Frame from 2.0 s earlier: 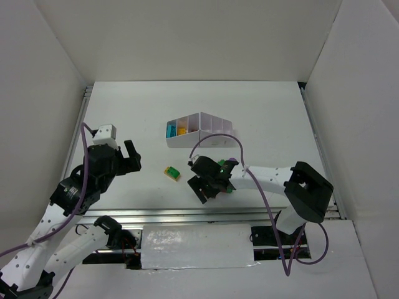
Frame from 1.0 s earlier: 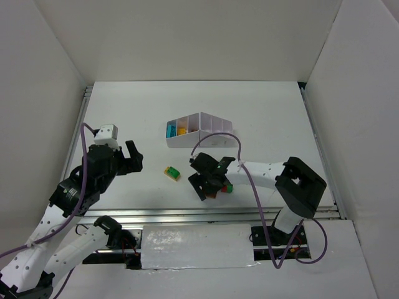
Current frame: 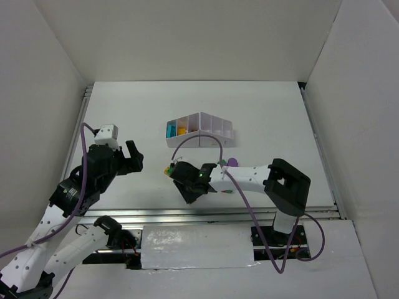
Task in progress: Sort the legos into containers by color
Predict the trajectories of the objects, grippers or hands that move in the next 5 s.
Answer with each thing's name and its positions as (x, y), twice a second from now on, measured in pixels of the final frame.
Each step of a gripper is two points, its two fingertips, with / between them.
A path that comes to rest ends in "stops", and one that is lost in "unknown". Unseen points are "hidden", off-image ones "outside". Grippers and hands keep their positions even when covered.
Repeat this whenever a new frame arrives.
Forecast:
robot's left gripper: (119, 156)/(142, 155) (115, 156)/(138, 154) (113, 157)/(136, 153) (114, 157)/(137, 154) (114, 157)/(137, 154) (114, 157)/(138, 154) (115, 157)/(138, 154) (114, 157)/(137, 154) (108, 157)/(132, 153) (101, 152)/(124, 144) (99, 125)/(118, 113)
robot's right gripper: (187, 199)/(193, 195) (166, 147)/(173, 145) (186, 122)/(194, 122) (188, 120)/(195, 120) (190, 120)/(197, 120) (190, 119)/(199, 119) (189, 121)/(200, 121) (183, 131)/(198, 128) (185, 159)/(198, 153) (201, 150)/(222, 144) (226, 114)/(246, 119)

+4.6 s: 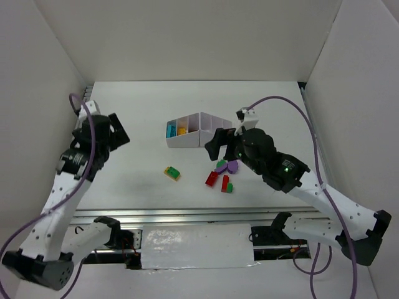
robot's left gripper: (98, 142)/(121, 132) (104, 128)/(122, 117) (105, 139)/(123, 129) (107, 123)/(125, 114) (110, 125)/(128, 115) (109, 130)/(129, 121) (148, 127)/(170, 127) (168, 131)/(190, 133) (172, 136)/(192, 139) (168, 134)/(189, 136) (113, 139)/(135, 129)
robot's right gripper: (207, 144)/(228, 141) (229, 108)/(248, 114) (234, 87)/(253, 97) (238, 87)/(258, 95) (238, 90)/(258, 97) (238, 90)/(260, 97) (235, 138)/(257, 143) (245, 141)/(266, 146) (242, 145)/(263, 149) (238, 148)/(259, 150) (188, 171)/(206, 161)

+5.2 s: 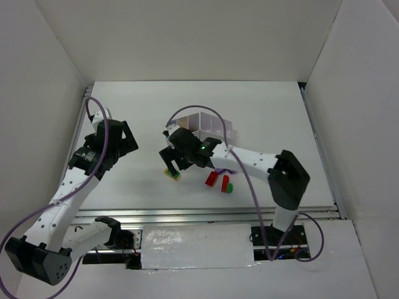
yellow lego brick: (172, 174) (172, 174) (172, 173) (182, 157) (182, 155) (179, 161) (180, 164) (180, 164) (180, 145) (177, 123) (177, 125)
green lego brick: (173, 172) (173, 172) hidden (191, 149) (188, 153) (185, 159) (186, 161) (200, 152) (216, 146) (230, 147) (234, 148)
robot's left gripper: (108, 150)/(130, 142) (106, 153)/(128, 144) (107, 153)/(129, 144) (137, 146)/(156, 146) (177, 152)/(180, 164) (182, 157)/(184, 166) (184, 157)/(184, 162) (185, 156)/(185, 162) (181, 138)/(185, 143) (166, 117)/(175, 116) (169, 117)/(177, 115)
robot's right gripper: (171, 170)/(186, 159) (168, 175)/(178, 167) (171, 176)/(175, 172) (181, 153)/(187, 149) (185, 160)/(187, 156) (184, 164)/(185, 159) (184, 166)/(184, 161) (195, 158)/(194, 154) (210, 148)/(213, 145) (229, 149)/(234, 146) (230, 151)/(235, 148)

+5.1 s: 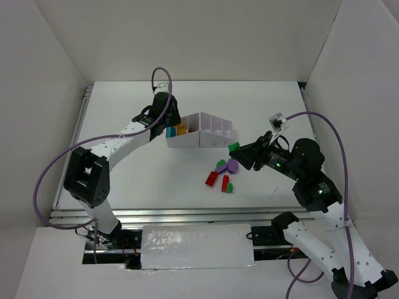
green lego brick: (234, 148) (232, 149) (229, 147) (226, 141) (219, 129) (212, 122) (209, 122) (208, 120) (206, 129) stops
robot's left gripper: (171, 118)/(179, 116) (173, 119)/(182, 118) (172, 119)/(185, 117) (142, 111)/(164, 106) (117, 154)/(140, 151) (117, 153)/(141, 151) (119, 153)/(142, 152) stops
robot's right gripper: (230, 151)/(235, 148) (229, 151)/(234, 149) (228, 151)/(232, 148) (224, 144)/(231, 145) (217, 125)/(224, 127) (209, 119)/(216, 120) (206, 119)/(212, 121) (203, 117)/(211, 119) (202, 117)/(212, 120) (221, 148)/(237, 152) (222, 177)/(236, 179)

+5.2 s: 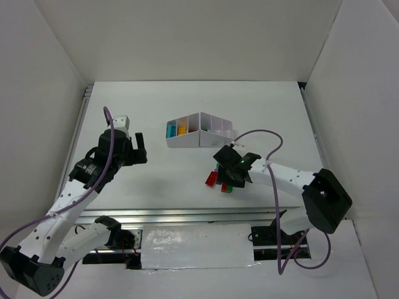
red lego brick: (225, 183) (226, 184) hidden (199, 181) (197, 181) (189, 184) (188, 188) (189, 188) (189, 188) (177, 179) (156, 176)
small green lego brick: (229, 188) (230, 188) hidden hidden hidden (196, 190) (195, 192) (196, 193) (198, 191) (208, 177) hidden
robot's left gripper: (122, 153)/(145, 151) (124, 153)/(146, 152) (164, 166)/(180, 163) (195, 177)/(208, 175) (200, 173)/(206, 173) (193, 174)/(195, 179) (194, 179)/(194, 185) (196, 180)/(195, 186) (194, 180)/(194, 187) (181, 163)/(185, 168) (150, 163)/(158, 165)
robot's right gripper: (221, 183)/(234, 185) (224, 188)/(234, 189) (201, 185)/(212, 185) (198, 185)/(209, 183) (192, 185)/(211, 183) (204, 200)/(210, 185) (187, 200)/(190, 192) (192, 201)/(194, 190) (195, 197)/(197, 190) (203, 165)/(208, 162) (202, 120)/(210, 121)

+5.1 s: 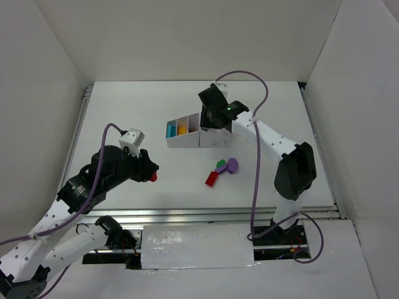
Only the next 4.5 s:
red lego brick: (153, 175) (155, 176) (155, 176) (155, 176) (163, 174) (175, 172) (178, 171) (178, 166) (201, 127) (219, 128)
robot's left gripper: (150, 163)/(158, 166) (153, 165)/(161, 167) (153, 165)/(161, 168) (154, 165)/(161, 168) (162, 164)/(169, 168) (180, 162)/(181, 167) (182, 163)/(183, 169) (172, 148)/(182, 156) (128, 141)/(151, 140) (119, 160)/(142, 159)
robot's right gripper: (204, 123)/(212, 124) (204, 120)/(212, 121) (203, 121)/(213, 121) (200, 120)/(212, 121) (187, 153)/(200, 149) (179, 185)/(179, 172) (174, 184)/(173, 176) (173, 176)/(174, 171) (198, 132)/(205, 132) (217, 128)/(225, 128)

